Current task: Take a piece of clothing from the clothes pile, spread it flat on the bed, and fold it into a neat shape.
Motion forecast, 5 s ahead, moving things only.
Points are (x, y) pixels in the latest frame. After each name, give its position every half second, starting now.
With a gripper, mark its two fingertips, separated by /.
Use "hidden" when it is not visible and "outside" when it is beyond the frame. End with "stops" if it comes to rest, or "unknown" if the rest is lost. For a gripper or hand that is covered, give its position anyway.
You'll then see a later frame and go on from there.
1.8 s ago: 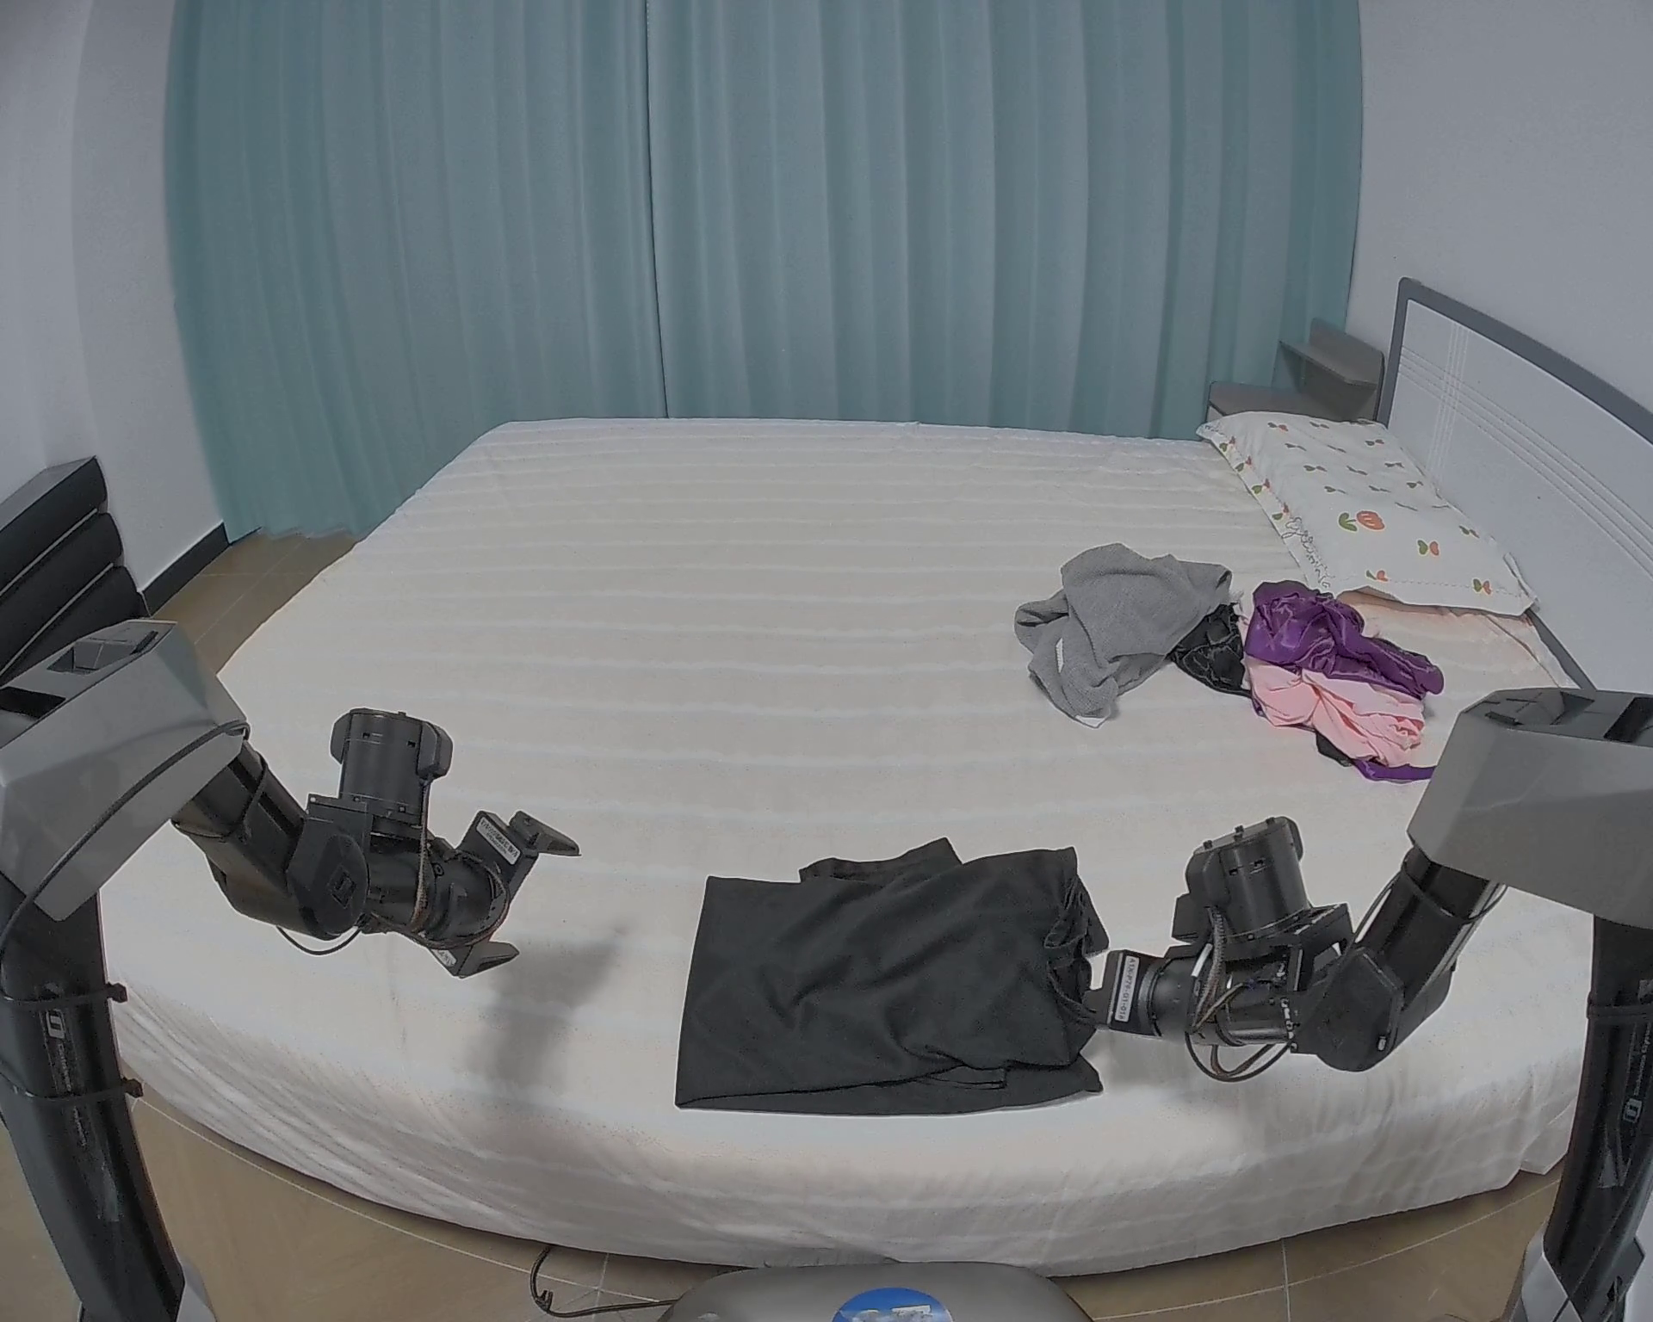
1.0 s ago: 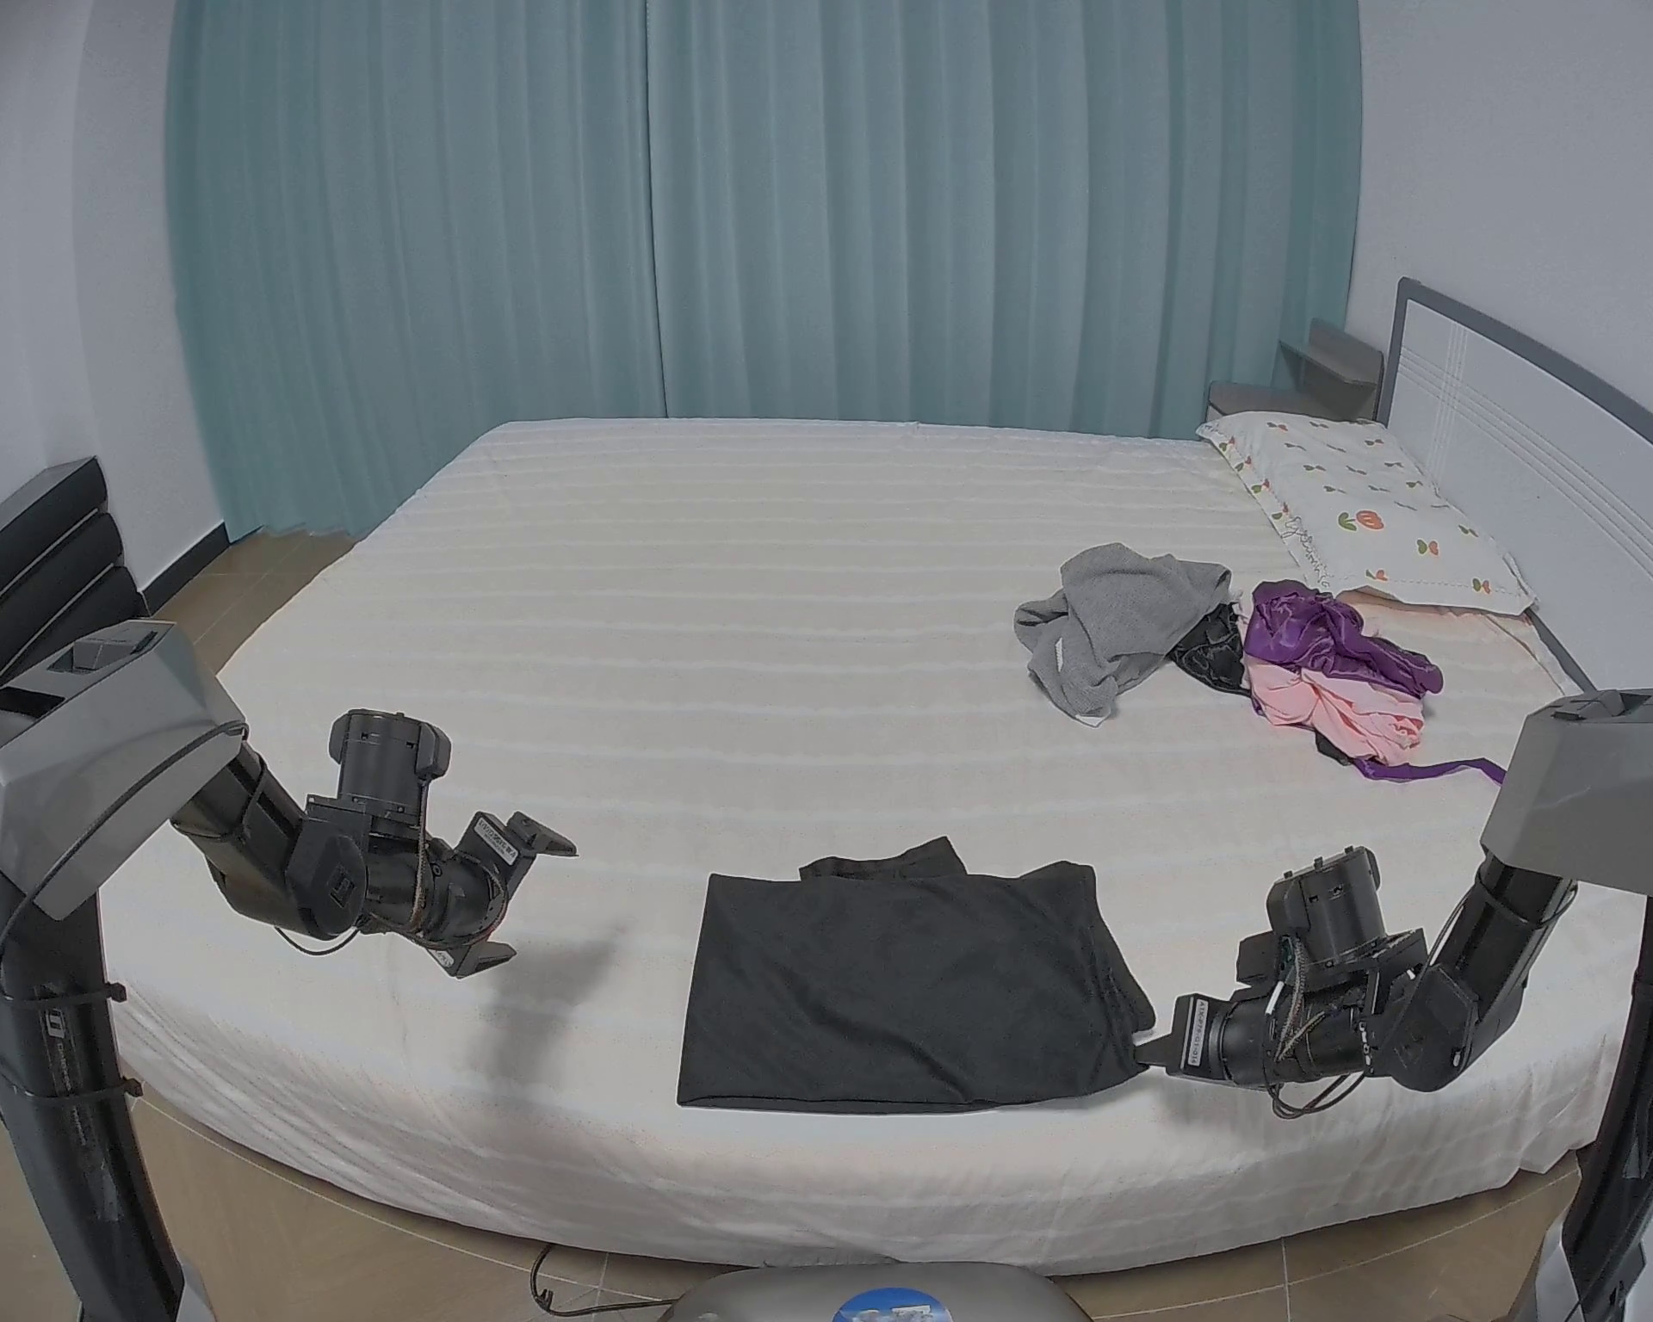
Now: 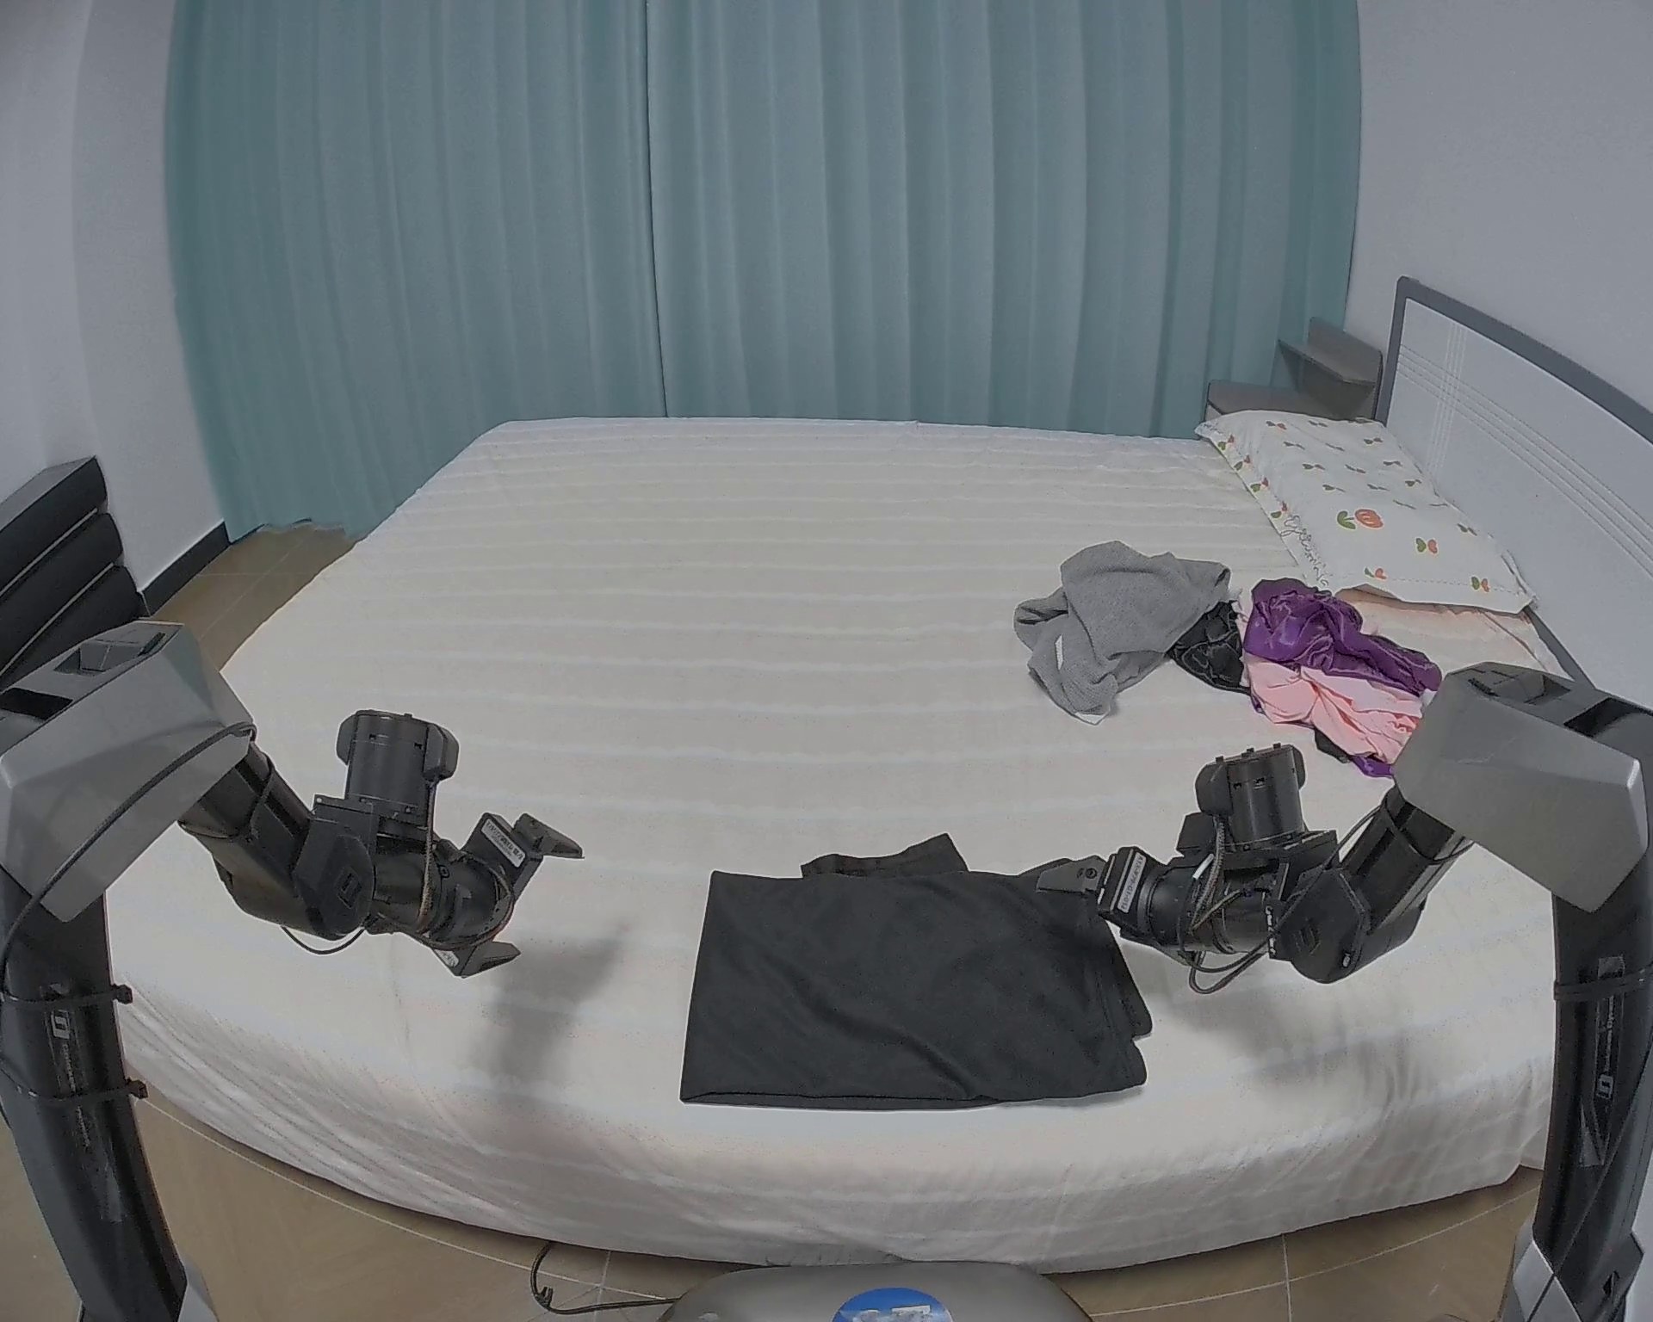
black folded garment: (904, 984) (862, 993) (845, 1014) (845, 1033) (845, 1038) (845, 1038) (846, 1038) (845, 1035) (837, 1026) (837, 1025) (835, 1012)
robot's left gripper: (517, 950)/(577, 857) (534, 941)/(593, 844) (531, 946)/(590, 849) (530, 949)/(589, 853) (539, 957)/(603, 863) (597, 939)/(678, 864) (621, 941)/(707, 876) (667, 919)/(673, 915) (641, 910)/(648, 906) (609, 941)/(685, 883) (577, 1007)/(656, 933)
robot's right gripper: (1045, 885)/(1124, 932) (1031, 858)/(1109, 906) (995, 850)/(1071, 901) (977, 866)/(1056, 916) (1027, 901)/(1031, 904) (1060, 891)/(1065, 894) (1060, 892)/(1065, 896) (1060, 891)/(1064, 894) (1052, 875)/(1057, 878) (1020, 864)/(1081, 907) (1016, 985)/(1100, 1030)

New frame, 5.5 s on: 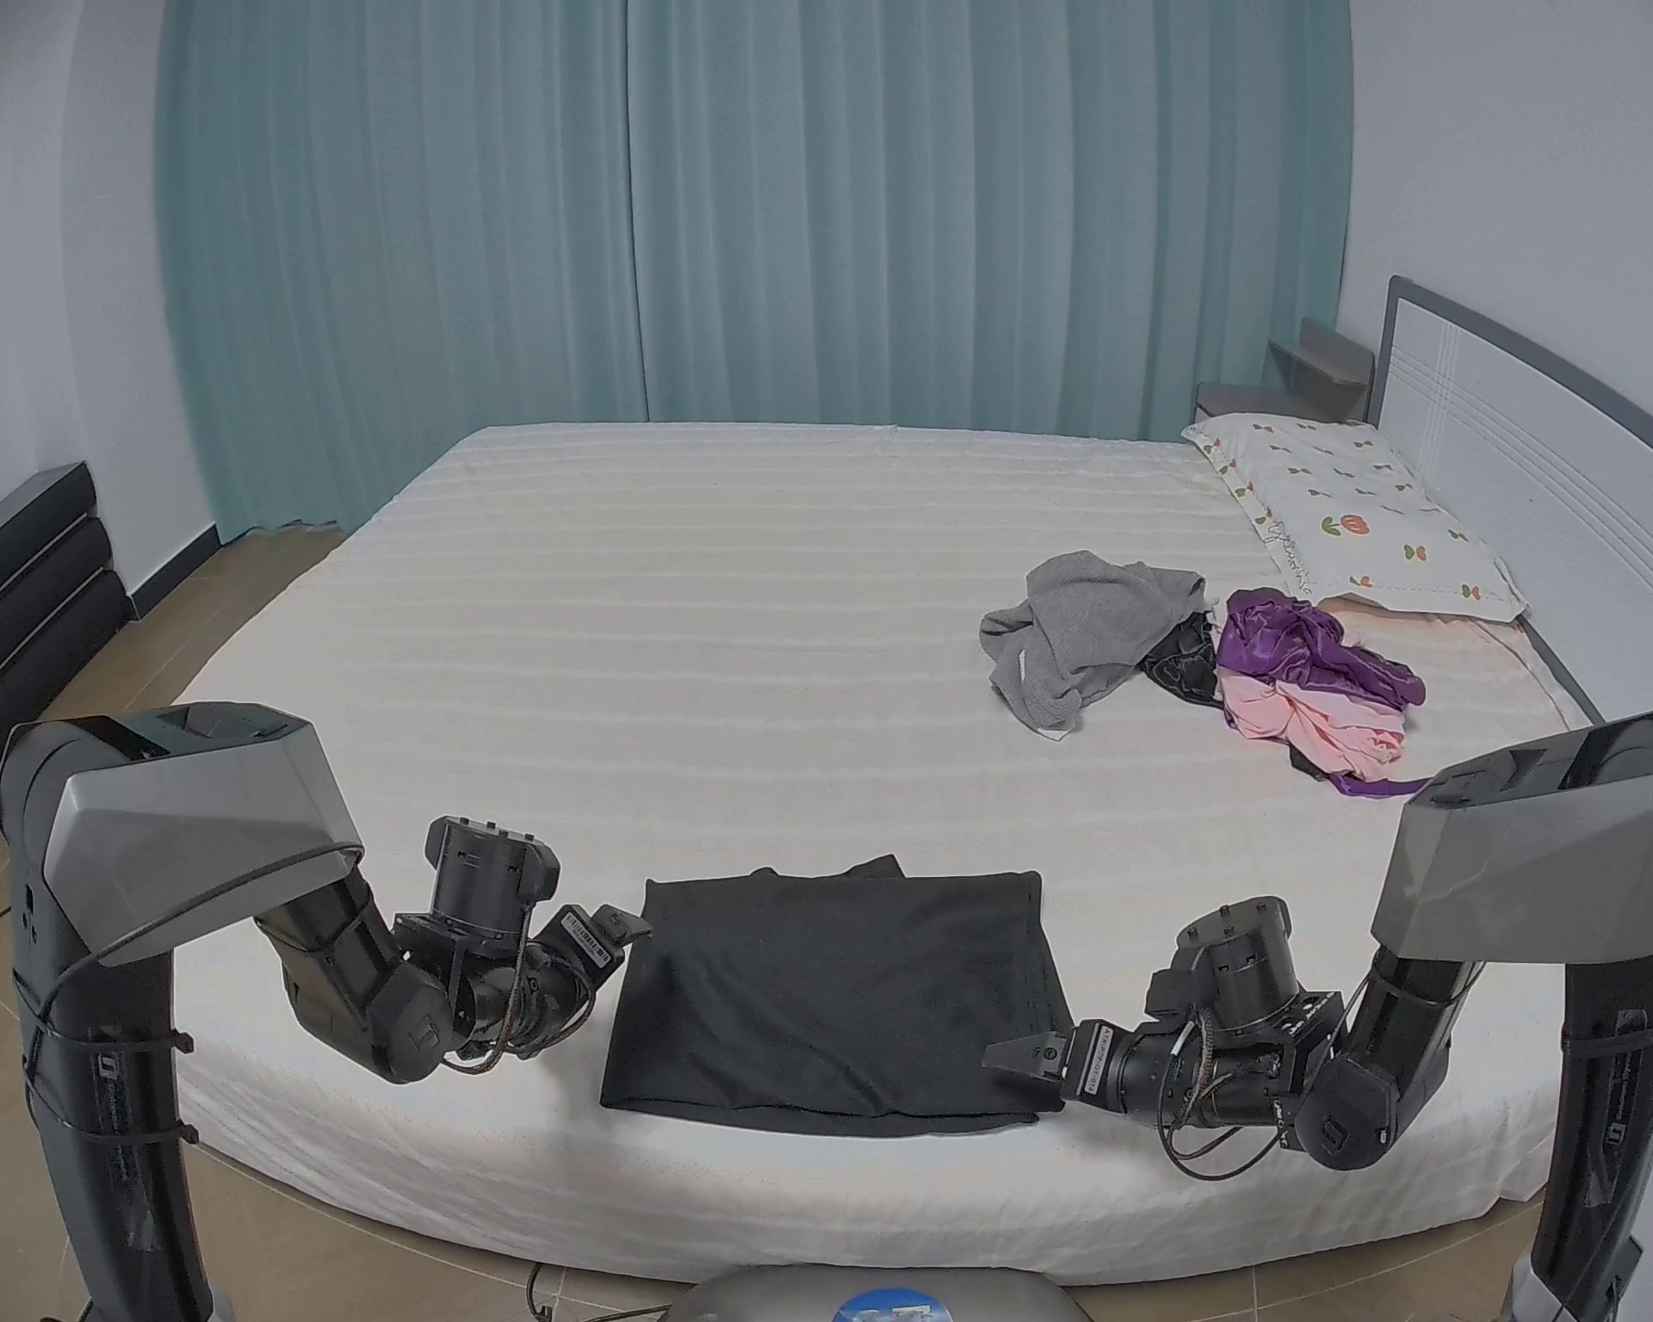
robot's left gripper: (564, 1011)/(638, 931) (563, 1011)/(638, 930) (563, 1008)/(636, 926) (562, 1009)/(636, 927) (562, 1009)/(635, 928) (571, 1005)/(657, 940) (600, 977)/(691, 931) (652, 962)/(664, 956) (655, 964)/(661, 961) (646, 972)/(652, 968) (638, 972)/(643, 968)
robot's right gripper: (994, 1054)/(1084, 1088) (1006, 1044)/(1065, 1068) (1055, 1069)/(1060, 1070) (1065, 1070)/(1075, 1074) (1065, 997)/(1141, 1050) (1146, 916)/(1201, 988) stops

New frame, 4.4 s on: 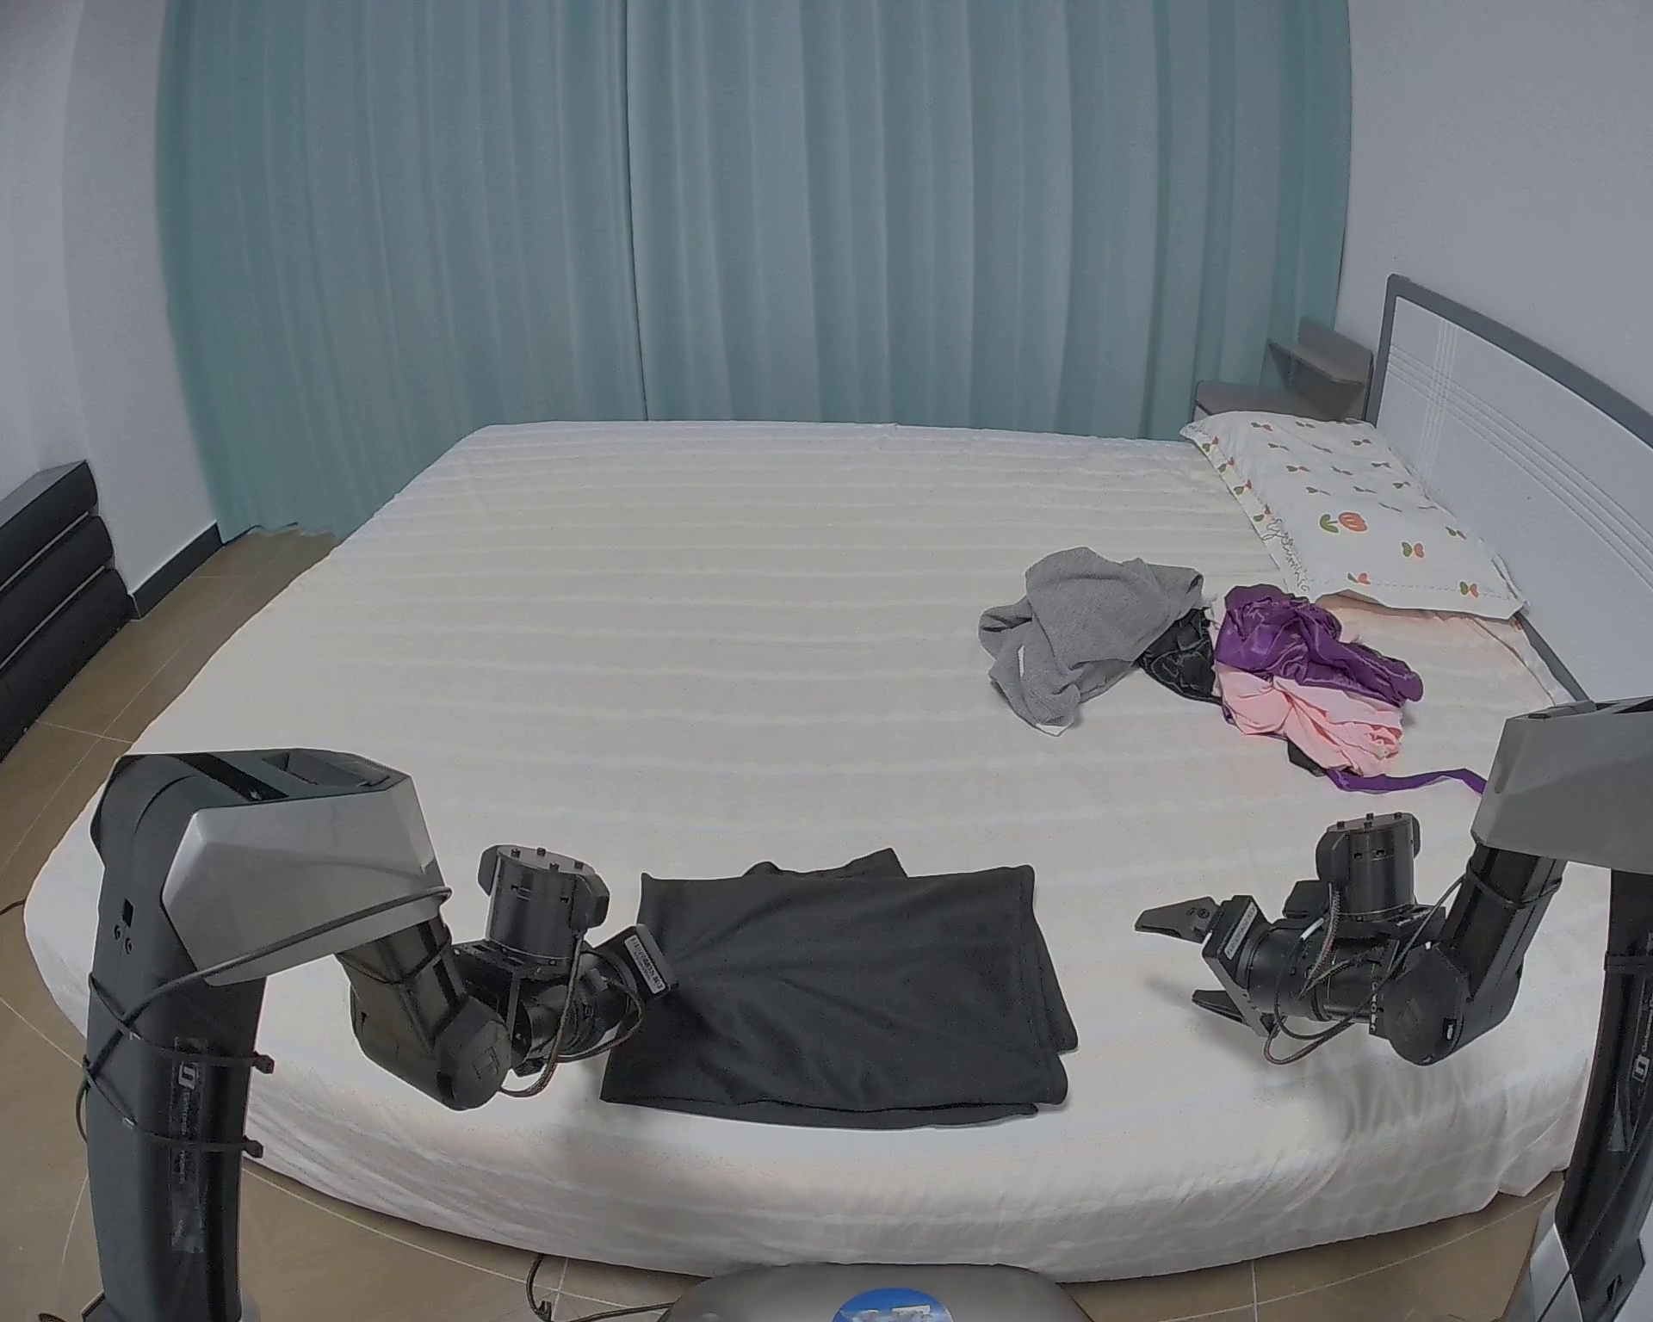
robot's left gripper: (648, 973)/(655, 969) (639, 970)/(645, 966) (626, 967)/(632, 963) (616, 965)/(623, 961) (607, 960)/(613, 956) (606, 965)/(612, 961) (582, 989)/(645, 939) (548, 978)/(618, 899) (483, 920)/(547, 828) (352, 842)/(417, 738) (131, 822)/(204, 745)
robot's right gripper: (1141, 924)/(1197, 995) (1141, 926)/(1196, 997) (1139, 929)/(1195, 1000) (1139, 929)/(1195, 1000) (1139, 929)/(1195, 1000) (1135, 930)/(1192, 1001) (1134, 930)/(1191, 1000) (1134, 920)/(1190, 990) (1166, 868)/(1220, 945) (1321, 801)/(1369, 861) (1500, 938)/(1546, 916)

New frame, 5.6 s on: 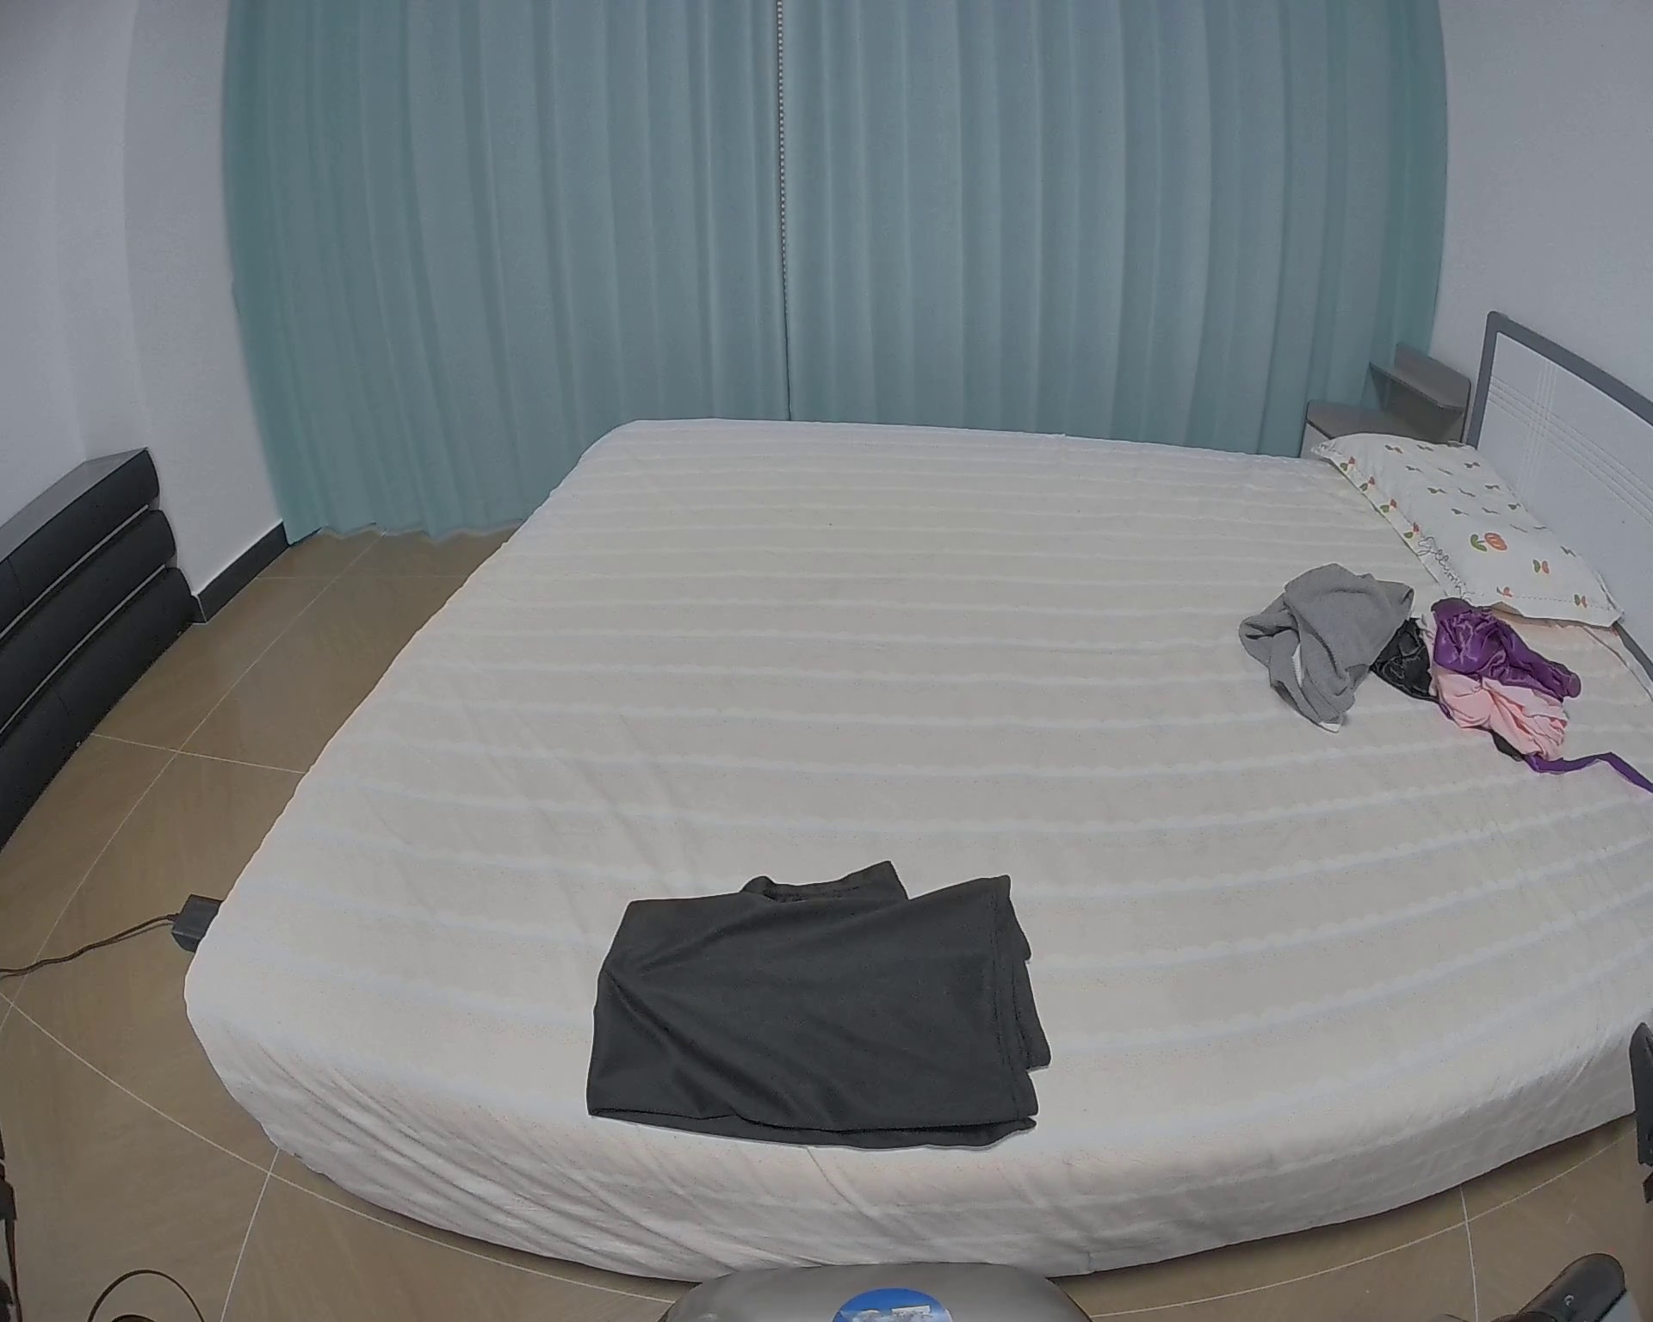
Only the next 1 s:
robot's left gripper: outside (3, 1050)/(100, 1088) (74, 1098)/(187, 1156)
robot's right gripper: (1637, 1025)/outside (1646, 1072)/outside (1583, 1081)/outside

